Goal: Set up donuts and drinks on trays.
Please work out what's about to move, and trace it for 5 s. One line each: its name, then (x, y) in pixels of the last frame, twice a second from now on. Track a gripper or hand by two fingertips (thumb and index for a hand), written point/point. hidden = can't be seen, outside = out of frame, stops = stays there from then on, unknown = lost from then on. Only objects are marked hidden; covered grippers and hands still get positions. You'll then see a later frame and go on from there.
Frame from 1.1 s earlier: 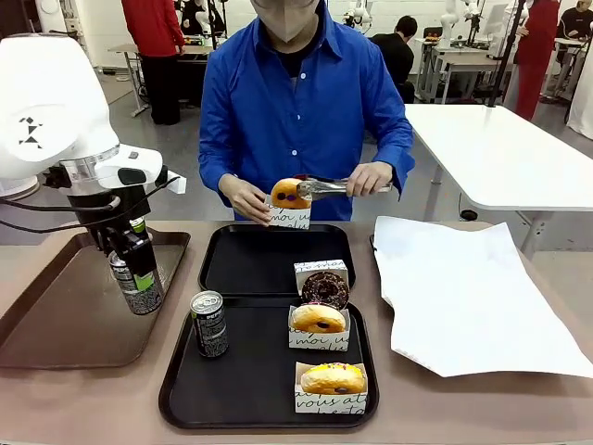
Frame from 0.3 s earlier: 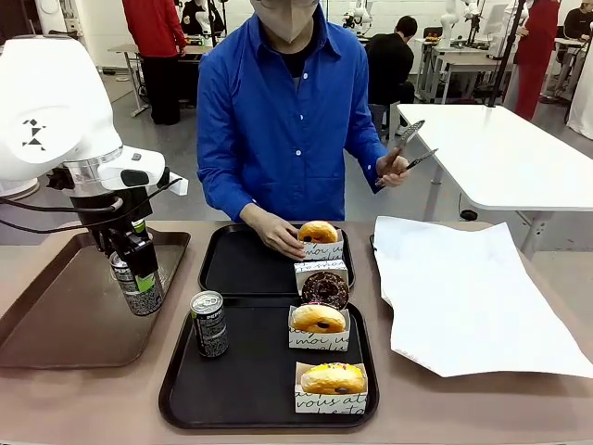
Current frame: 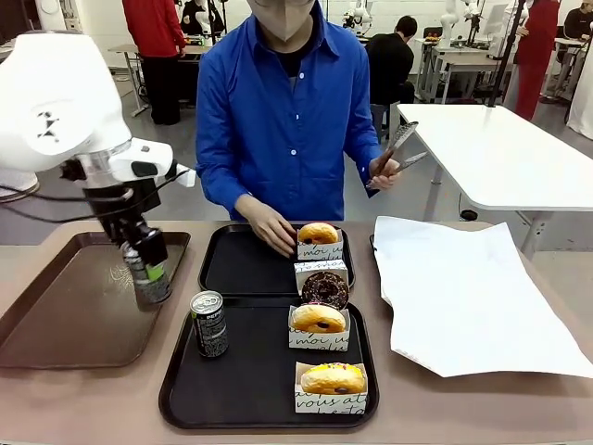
black Pepsi can: (146, 272) (194, 242) (215, 243) (222, 246) stops
metal tongs: (396, 158) (373, 159) (360, 157) (355, 158) (364, 162) (372, 166) (373, 169) (374, 177) stops
hand on the left: (296, 232)/(295, 245) (221, 217)/(211, 222) outside outside outside outside outside outside outside outside outside
hand on the right: (385, 159)/(386, 174) (365, 162)/(362, 176) (350, 159)/(348, 176) (346, 160)/(343, 177) (355, 164)/(355, 180) (363, 167)/(361, 183) (363, 170)/(362, 185) (362, 174)/(360, 188) (363, 173)/(358, 188) stops
robot's left gripper: (157, 277)/(138, 265) (206, 245)/(188, 237) (227, 248)/(211, 238) (232, 242)/(208, 228) (210, 243)/(180, 228) (146, 268)/(110, 253) (151, 268)/(116, 253) (154, 263)/(119, 251) (89, 163)/(68, 197) (9, 181)/(10, 227) outside

